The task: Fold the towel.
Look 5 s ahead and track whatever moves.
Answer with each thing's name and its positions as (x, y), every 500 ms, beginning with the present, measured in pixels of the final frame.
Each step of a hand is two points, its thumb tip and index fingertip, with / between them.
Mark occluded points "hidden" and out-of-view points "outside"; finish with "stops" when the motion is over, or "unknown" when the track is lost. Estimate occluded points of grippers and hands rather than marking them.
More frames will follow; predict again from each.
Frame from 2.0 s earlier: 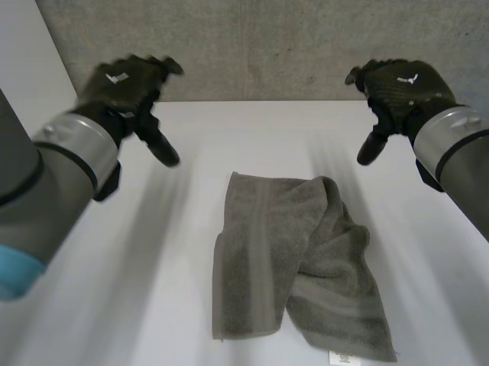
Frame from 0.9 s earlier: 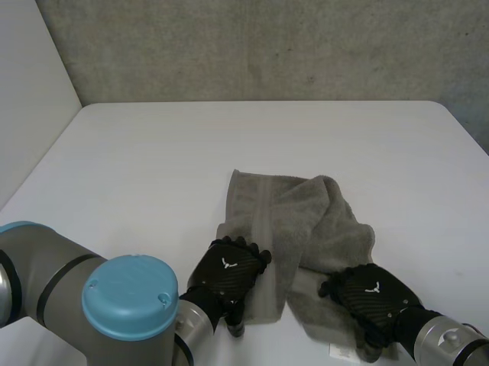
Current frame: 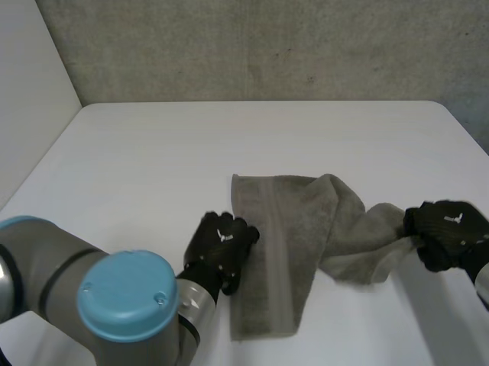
gray towel: (304, 244) (335, 250) (335, 252) (306, 242) (277, 232) (273, 232) (269, 232) (267, 232) (269, 222) (276, 193) (273, 212)
left robot hand: (228, 290)/(254, 236) (219, 266)/(248, 190) (293, 299)/(328, 226) (221, 250)/(243, 196) (149, 201)/(157, 166) (147, 221)/(158, 173) (146, 241)/(159, 180) (150, 283)/(175, 220) (156, 249)/(177, 192) (163, 172)/(165, 119) (162, 193)/(164, 152)
right robot hand: (421, 252)/(407, 230) (425, 217)/(407, 194) (396, 262)/(390, 209) (415, 233)/(410, 191) (433, 204)/(429, 174) (424, 232)/(408, 186) (414, 260)/(387, 197) (399, 289)/(371, 236) (406, 246)/(388, 216) (421, 149)/(409, 121) (403, 185)/(388, 152)

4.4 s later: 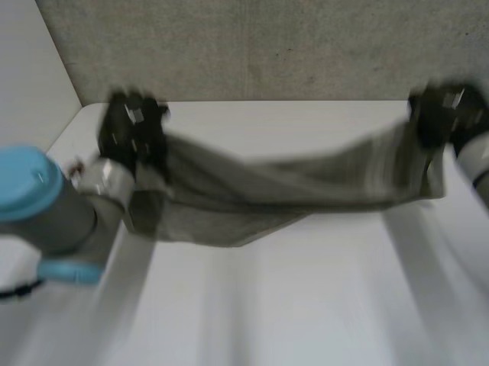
gray towel: (277, 189) (273, 208) (270, 227) (265, 227) (262, 222) (262, 222) (262, 221) (261, 219) (262, 220) (258, 217) (253, 211)
left robot hand: (164, 168)/(165, 113) (162, 189)/(164, 146) (160, 210)/(164, 178) (142, 207)/(146, 182) (131, 203)/(135, 179) (128, 204)/(133, 180) (130, 205)/(134, 181) (131, 206)/(135, 181) (133, 207)/(137, 182) (130, 196)/(134, 170) (128, 186)/(132, 158)
right robot hand: (425, 142)/(413, 114) (407, 177)/(392, 146) (389, 213)/(372, 177) (382, 220)/(361, 173) (371, 252)/(344, 215) (365, 271)/(341, 241) (365, 269)/(344, 241) (366, 261)/(348, 237) (368, 265)/(347, 240) (371, 242)/(354, 220) (372, 217)/(359, 198)

